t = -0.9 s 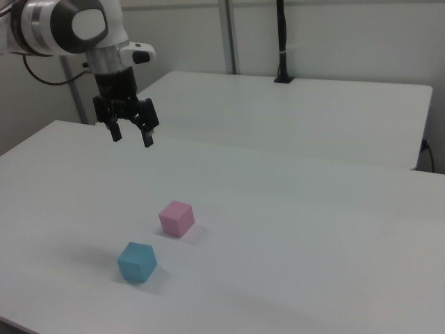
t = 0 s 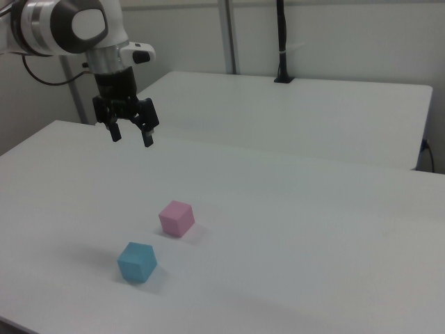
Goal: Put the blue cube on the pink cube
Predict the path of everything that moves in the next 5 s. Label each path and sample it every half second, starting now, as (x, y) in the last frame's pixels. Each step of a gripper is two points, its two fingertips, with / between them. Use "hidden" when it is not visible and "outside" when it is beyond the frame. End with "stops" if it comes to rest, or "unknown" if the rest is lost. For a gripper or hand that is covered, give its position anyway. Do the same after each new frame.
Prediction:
blue cube: (137, 262) (137, 262) (137, 262) (137, 262) (137, 261) (136, 254) (145, 237) (161, 213) (172, 197) (171, 200) (170, 203)
gripper: (148, 145)/(119, 141) (147, 148)/(117, 145) (142, 182)/(110, 179) (145, 232)/(113, 231) (148, 254)/(118, 254) (146, 259)/(124, 259) (151, 217)/(130, 215) (170, 189)/(150, 187) (180, 199)/(161, 198) (182, 200)/(162, 198) (177, 204)/(156, 202)

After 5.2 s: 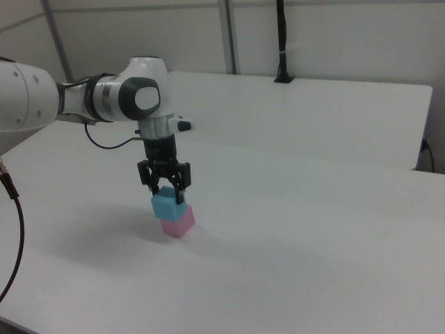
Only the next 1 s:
gripper: (179, 204)/(158, 201) (183, 192)/(156, 189) (165, 147)/(135, 143)

